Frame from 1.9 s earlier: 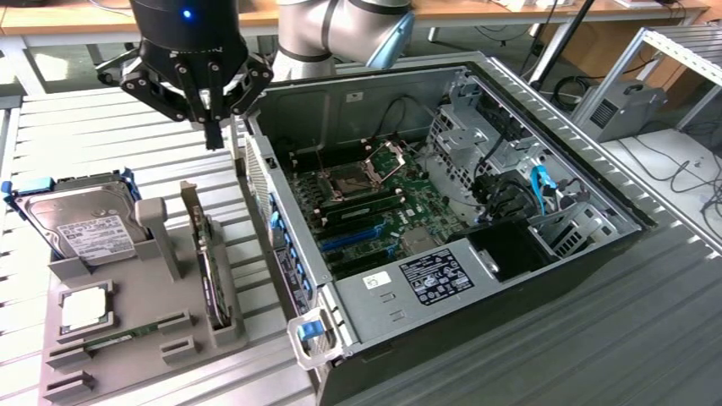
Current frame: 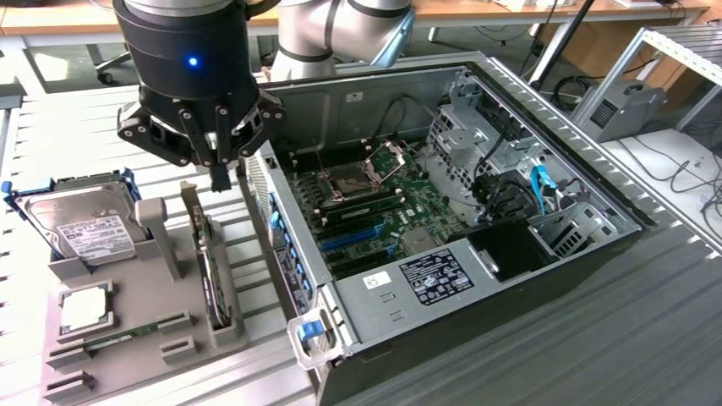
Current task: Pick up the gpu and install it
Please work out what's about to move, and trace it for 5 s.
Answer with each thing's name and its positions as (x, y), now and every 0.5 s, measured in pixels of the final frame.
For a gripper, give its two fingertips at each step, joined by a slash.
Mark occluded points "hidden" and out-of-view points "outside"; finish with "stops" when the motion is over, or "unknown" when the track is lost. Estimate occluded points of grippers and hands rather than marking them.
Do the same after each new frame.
gripper: (223, 185)/(222, 186) (226, 196)/(225, 196) (228, 206)/(228, 206) (229, 208)/(228, 209) (230, 210)/(229, 210) (230, 210)/(229, 210) (235, 209)/(223, 211) (245, 206)/(213, 213) stops

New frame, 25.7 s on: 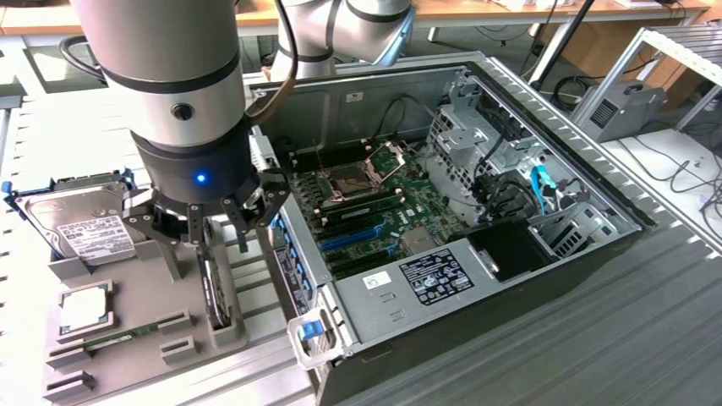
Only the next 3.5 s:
gripper: (242, 247)/(210, 254) (241, 248)/(209, 256) (238, 250)/(207, 258) (236, 252)/(204, 260) (234, 254)/(203, 261) (232, 255)/(201, 262) (228, 254)/(197, 262) (226, 253)/(195, 260)

